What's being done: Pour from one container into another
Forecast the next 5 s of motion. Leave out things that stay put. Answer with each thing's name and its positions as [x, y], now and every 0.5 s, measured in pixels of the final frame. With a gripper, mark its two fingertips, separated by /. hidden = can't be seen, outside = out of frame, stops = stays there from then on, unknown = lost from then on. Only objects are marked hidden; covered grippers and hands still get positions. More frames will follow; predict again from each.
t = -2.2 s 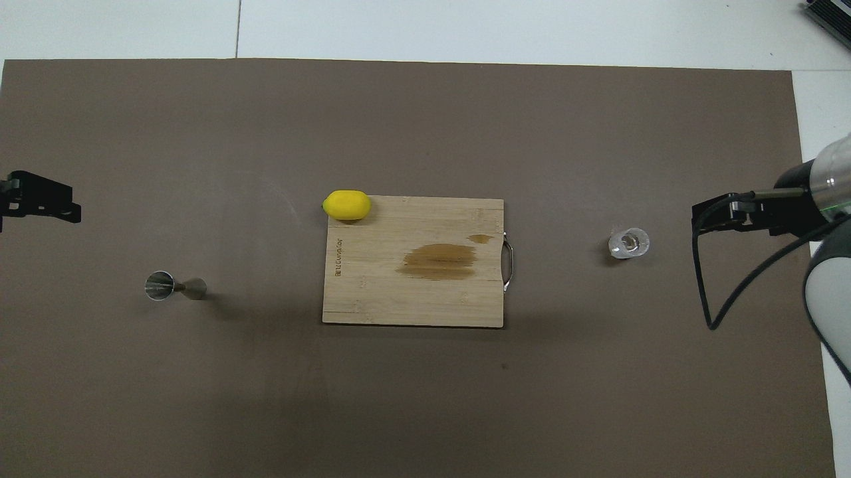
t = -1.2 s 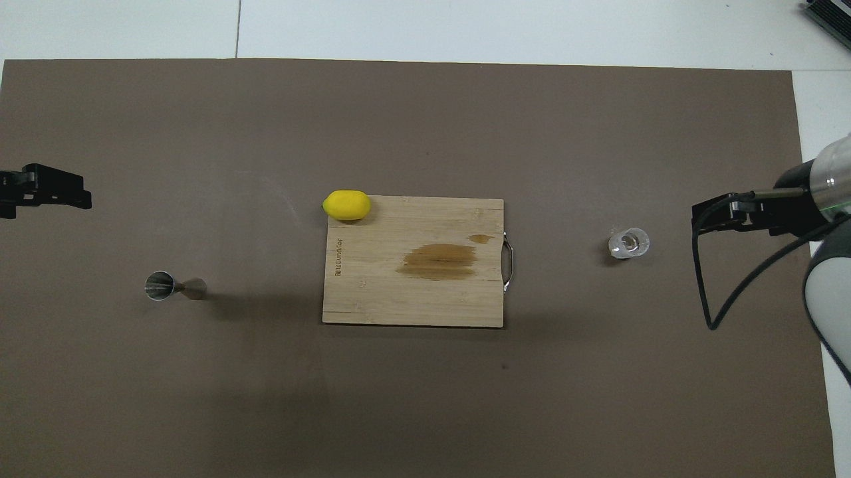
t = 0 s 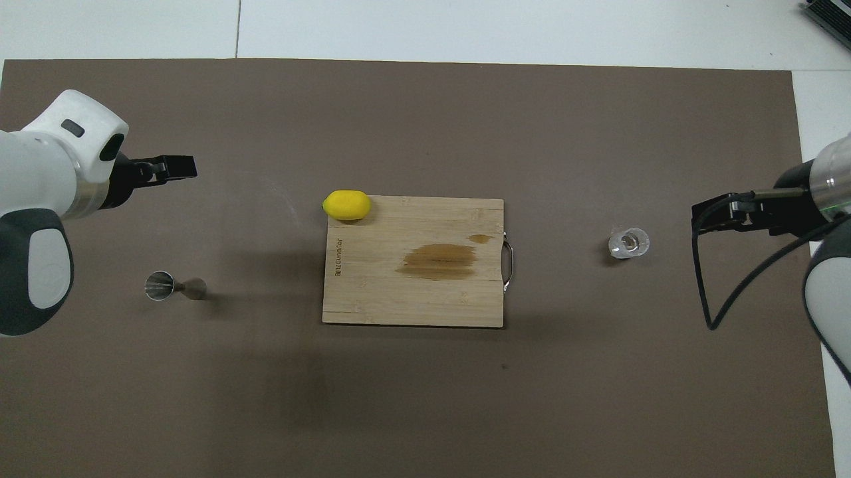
robot's left gripper: [188, 168]/[130, 180] [226, 176]/[168, 182] [246, 188]/[195, 195] [208, 203]/[174, 201] [187, 225]/[172, 197] [168, 245]/[178, 206] [144, 260]/[152, 203] [136, 283]/[140, 225] [147, 293]/[151, 236] [145, 309]/[149, 254] [154, 321]/[158, 268]

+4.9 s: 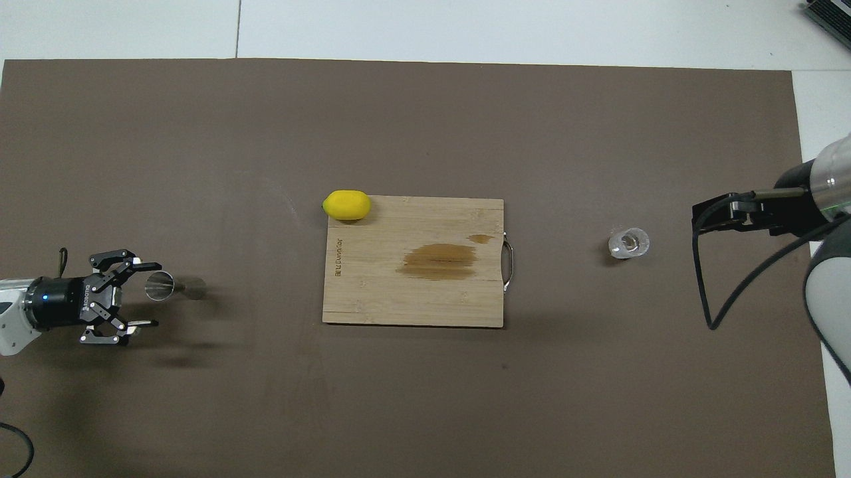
metal jigger: [174, 287] [174, 287] [174, 288] [175, 289] [183, 281] [219, 274] [293, 262] [356, 254] [400, 250] [428, 250] [436, 247]
robot's left gripper: [153, 320]/[157, 268] [158, 321]/[160, 269] [164, 314]/[166, 275] [167, 306]/[167, 279] [173, 294]/[174, 267] [222, 282]/[225, 253] [285, 274]/[289, 247] [350, 264]/[351, 237] [422, 259]/[418, 233] [448, 259]/[440, 233] [447, 262]/[437, 232]
robot's right gripper: [775, 225]/[703, 224] [775, 225]/[703, 224] [775, 225]/[703, 224] [775, 225]/[703, 224] [775, 225]/[703, 224] [775, 225]/[704, 224] [795, 225]/[724, 218] [765, 247]/[711, 208] [719, 244]/[698, 188] [696, 236]/[696, 185] [658, 248]/[664, 202]

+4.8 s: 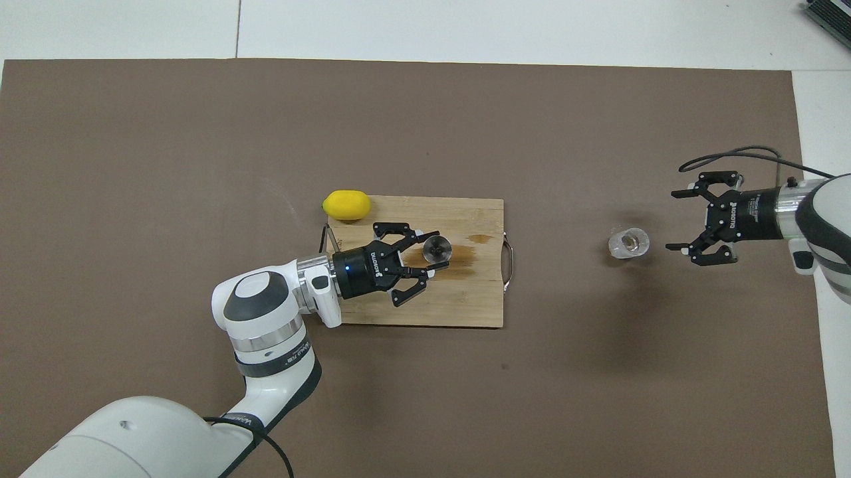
small clear glass: [629, 243] [629, 243] [629, 243] [629, 243] [626, 236] [604, 222] [570, 208] [524, 196] [476, 189] [468, 207] [463, 218]
robot's left gripper: [447, 259]/[438, 233] [441, 270]/[425, 222] [394, 252]/[379, 204] [310, 263]/[305, 212] [205, 266]/[211, 215] [135, 258]/[152, 208] [57, 254]/[81, 199] [0, 248]/[36, 188] [31, 250]/[52, 182] [40, 254]/[25, 187] [88, 249]/[30, 213]
robot's right gripper: [671, 244]/[675, 197] [646, 254]/[653, 210] [634, 260]/[642, 217] [623, 260]/[631, 219] [619, 247]/[624, 225] [592, 237]/[597, 212] [563, 224]/[566, 198] [519, 213]/[523, 186] [478, 209]/[482, 181] [473, 226]/[473, 197] [470, 232]/[468, 204]

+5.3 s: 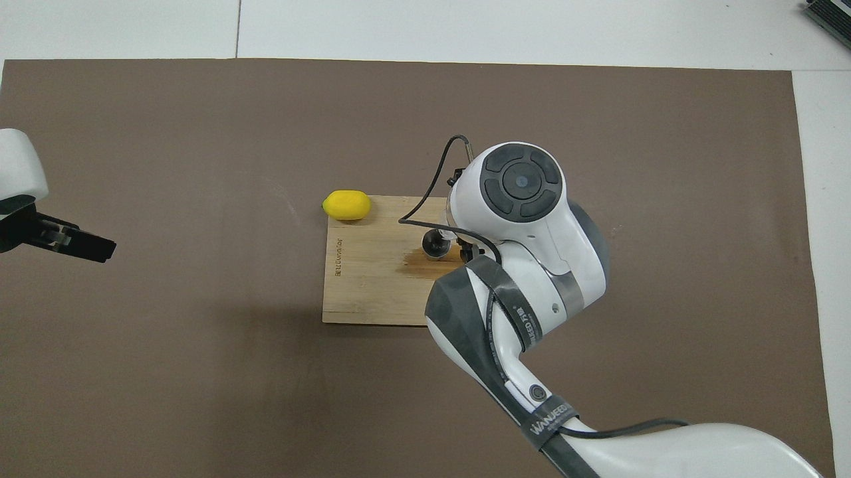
robot's left gripper: [106, 248]/[40, 226] [98, 250]/[31, 231] [62, 251]/outside [73, 249]/[4, 233] [78, 248]/[9, 231] [78, 248]/[9, 231] [83, 231]/[9, 219] [90, 220]/[13, 205] [109, 218]/[34, 201] [122, 224]/[48, 206] [100, 225]/[24, 211]

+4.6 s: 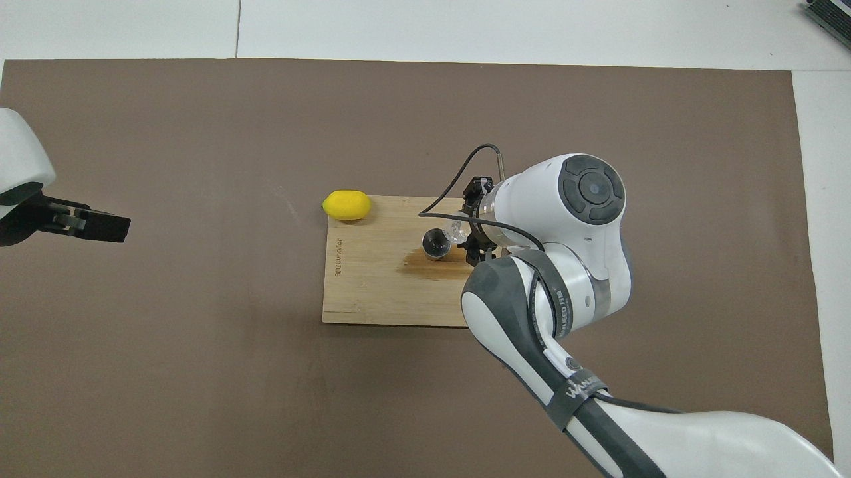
small clear glass: [460, 231] [460, 230] [508, 227] [573, 246] [623, 265] [642, 275] stops
robot's left gripper: [120, 224]/[46, 207] [97, 226]/[21, 212] [90, 226]/[14, 213] [38, 226]/outside [40, 223]/outside [38, 207]/outside [37, 201]/outside [39, 202]/outside [45, 202]/outside stops
robot's right gripper: [469, 242]/[468, 215] [470, 238]/[469, 210] [503, 236]/[502, 209] [568, 261]/[566, 235] [620, 277]/[616, 252] [638, 288]/[634, 263] [645, 294]/[639, 258] [673, 293]/[665, 244] [669, 301]/[633, 264] [710, 249]/[654, 230] [773, 202]/[705, 185]

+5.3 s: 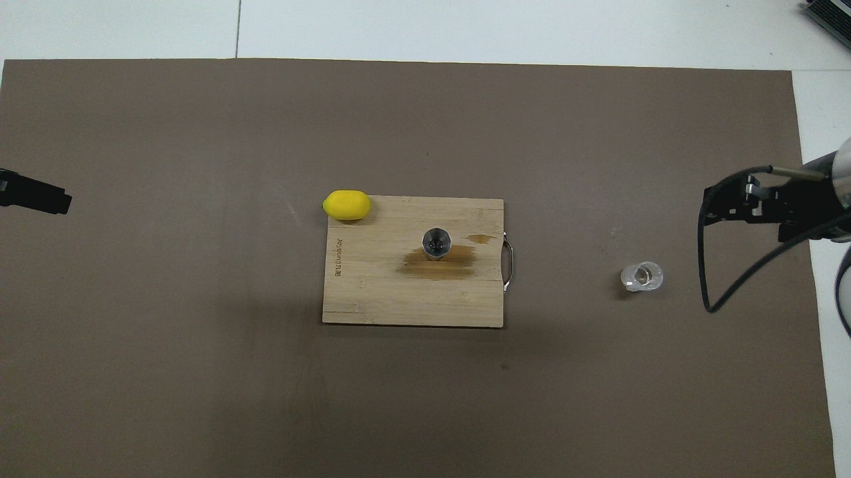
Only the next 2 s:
robot's right gripper: [785, 229]/[712, 214] [802, 234]/[727, 230] [793, 232]/[719, 228] [784, 230]/[713, 226] [783, 232]/[712, 228]

